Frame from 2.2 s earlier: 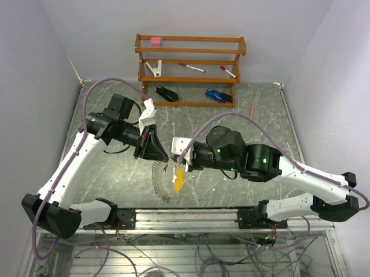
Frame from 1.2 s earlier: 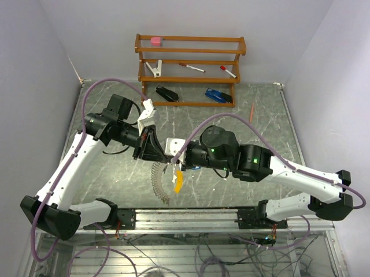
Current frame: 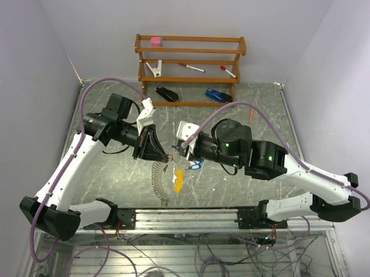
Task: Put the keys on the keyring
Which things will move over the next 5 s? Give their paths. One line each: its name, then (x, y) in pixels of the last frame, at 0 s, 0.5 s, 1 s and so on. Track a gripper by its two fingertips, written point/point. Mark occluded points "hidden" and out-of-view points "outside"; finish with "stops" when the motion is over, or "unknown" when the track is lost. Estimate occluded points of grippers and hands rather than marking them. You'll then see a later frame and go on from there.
large metal keyring with yellow grip: (166, 179) (166, 177) (165, 176) (165, 176) (165, 175) (166, 171) (176, 160) (174, 163) (168, 163) (170, 151) (170, 158)
key with red tag: (170, 157) (168, 154) (167, 154) (166, 154) (166, 153) (167, 150) (170, 148) (169, 150) (169, 148) (169, 141) (169, 141)
key with yellow tag: hidden hidden hidden hidden hidden hidden (174, 138) (174, 143) (177, 153) (181, 152) (175, 147)
robot's left gripper: (168, 160)/(168, 160) (168, 158)/(168, 158) (167, 158)/(167, 158) (167, 158)/(167, 158) (166, 157)/(166, 157) (167, 155)/(167, 156) (168, 149)/(167, 159) (161, 127)/(162, 143) (166, 133)/(166, 147) (169, 138)/(168, 141) (168, 139)/(168, 141)
robot's right gripper: (172, 145)/(174, 138) (166, 159)/(168, 154) (167, 158)/(168, 156) (166, 157)/(167, 156) (166, 156)/(166, 154) (167, 152)/(167, 151) (172, 146)/(173, 145) (173, 147)/(173, 146) (172, 146)/(172, 145) (169, 141)/(169, 141) (169, 138)/(170, 137)

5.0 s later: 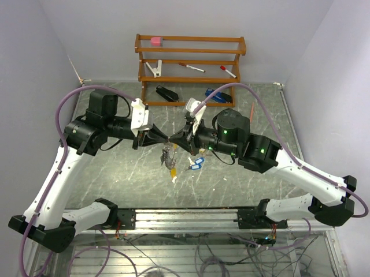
large metal keyring with yellow grip: (170, 159) (169, 156) (171, 149) (168, 150) (172, 144) (171, 144) (170, 149) stops
key with red tag: (169, 141) (168, 140) (167, 137) (166, 133) (165, 128) (166, 131) (168, 133) stops
key with yellow tag: (175, 147) (173, 144) hidden (173, 139) hidden hidden (179, 141) (176, 138) hidden (180, 141) hidden
robot's left gripper: (168, 139)/(168, 141) (167, 138)/(167, 140) (167, 137)/(167, 138) (164, 134)/(165, 136) (165, 135)/(165, 137) (164, 129)/(165, 132) (166, 127)/(167, 134) (168, 129)/(168, 136) (168, 130)/(168, 138) (167, 131)/(167, 134) (166, 132)/(166, 132)
robot's right gripper: (169, 138)/(170, 137) (169, 136)/(170, 136) (169, 134)/(169, 133) (169, 129)/(169, 128) (169, 125)/(169, 124) (167, 127)/(168, 126) (169, 129)/(169, 128) stops

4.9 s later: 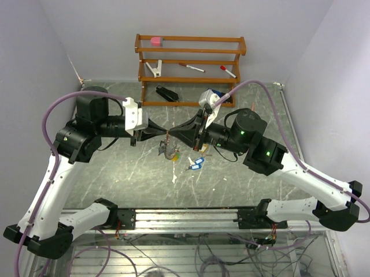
key with red tag: (168, 136) (167, 136) (165, 136) (165, 134) (165, 133) (166, 133) (164, 132) (165, 129) (165, 129) (166, 133) (169, 134)
robot's left gripper: (167, 132)/(167, 132) (166, 132)/(166, 133) (164, 129)/(164, 129) (164, 130)/(164, 130) (162, 123)/(164, 134) (164, 125)/(164, 129) (164, 127)/(164, 127) (164, 126)/(164, 126) (164, 130)/(164, 130) (164, 129)/(164, 133) (159, 125)/(161, 134)
robot's right gripper: (169, 131)/(169, 130) (168, 130)/(169, 129) (167, 128)/(168, 128) (168, 125)/(168, 125) (166, 126)/(167, 125) (165, 127)/(166, 126) (166, 124)/(166, 124) (167, 121)/(167, 120) (166, 120)/(166, 119) (165, 121)/(166, 120) (168, 122)/(169, 122)

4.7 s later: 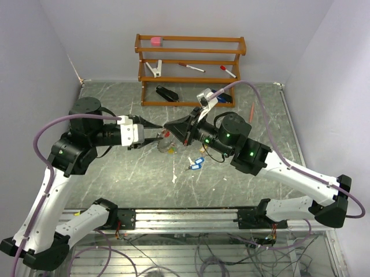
large metal keyring with yellow grip: (166, 143) (172, 145) (170, 147) (171, 149) (171, 149) (171, 150) (171, 150) (171, 151) (171, 151) (166, 155) (164, 160)
key with red tag: (166, 134) (171, 133) (170, 135) (169, 137) (169, 137) (169, 138) (169, 138) (169, 139) (169, 140) (165, 147) (162, 154)
key with yellow tag: hidden hidden hidden hidden hidden (173, 137) hidden hidden (172, 138) (168, 140) (165, 144)
robot's left gripper: (162, 127)/(163, 138) (160, 123)/(162, 131) (166, 124)/(167, 132) (168, 130)/(168, 133) (169, 131)/(169, 134) (170, 131)/(170, 134) (169, 132)/(169, 134) (169, 134)/(169, 134) (168, 136)/(168, 136) (165, 138)/(165, 138) (162, 147)/(162, 147)
robot's right gripper: (165, 124)/(166, 123) (168, 122)/(169, 122) (166, 126)/(167, 125) (167, 126)/(168, 125) (167, 127)/(168, 126) (168, 128)/(168, 127) (166, 130)/(166, 129) (166, 131)/(166, 130) (167, 131)/(169, 127) (172, 128)/(176, 119) (173, 150)/(176, 141)

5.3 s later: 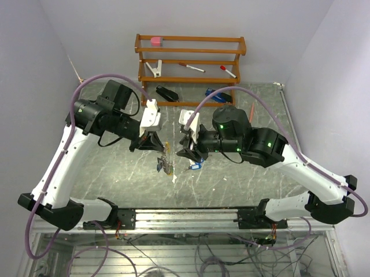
large metal keyring with yellow grip: (167, 163) (169, 162) (167, 164) (167, 165) (165, 166) (166, 166) (167, 165) (168, 166) (170, 165) (173, 163) (178, 158)
key with red tag: (164, 156) (166, 155) (164, 156) (163, 158) (163, 158) (164, 159) (164, 158) (165, 158) (167, 157) (171, 154) (176, 150)
key with yellow tag: (167, 147) hidden (168, 147) (167, 148) (167, 150) hidden hidden hidden hidden hidden (181, 138)
robot's left gripper: (164, 150)/(164, 150) (168, 149)/(168, 149) (165, 152)/(165, 152) (163, 154)/(163, 154) (163, 155)/(163, 155) (164, 154)/(164, 154) (164, 154)/(164, 154) (165, 154)/(165, 154) (165, 154)/(165, 154) (166, 154)/(166, 154) (170, 140)/(169, 148)
robot's right gripper: (177, 153)/(179, 144) (175, 163)/(176, 153) (175, 156)/(177, 148) (168, 151)/(169, 146) (164, 153)/(165, 148) (162, 153)/(163, 149) (164, 153)/(165, 149) (165, 153)/(166, 149) (165, 152)/(165, 149) (165, 151)/(165, 150) (176, 142)/(176, 141)

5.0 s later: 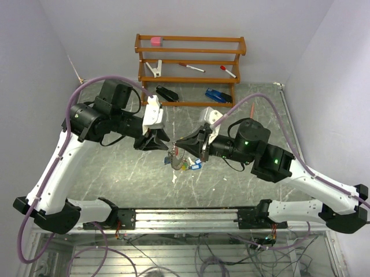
large metal keyring with yellow grip: (178, 159) (172, 152) (178, 145) (178, 139) (178, 135) (180, 136) (178, 137) (180, 138) (179, 142) (177, 144) (179, 147)
key with red tag: (176, 151) (174, 143) (180, 133) (180, 127) (179, 124) (180, 124) (179, 126) (182, 127) (179, 131) (177, 133) (176, 134)
key with yellow tag: (181, 138) (179, 132) (184, 122) (186, 117) (187, 114) (189, 114) (189, 116) (188, 119) (186, 120) (186, 123) (184, 123)
robot's left gripper: (170, 141)/(169, 149) (174, 124)/(174, 132) (174, 121)/(175, 128) (173, 114)/(174, 122) (174, 103)/(176, 108) (175, 115)/(175, 127) (176, 119)/(176, 127) (173, 118)/(174, 124) (174, 115)/(175, 122) (176, 123)/(176, 126) (176, 128)/(176, 128)
robot's right gripper: (175, 142)/(176, 141) (175, 134)/(175, 133) (180, 123)/(181, 123) (183, 119)/(184, 118) (179, 115)/(180, 114) (185, 114)/(185, 113) (180, 118)/(180, 117) (181, 120)/(181, 119) (179, 123)/(180, 122) (176, 125)/(177, 124) (177, 125)/(177, 124)

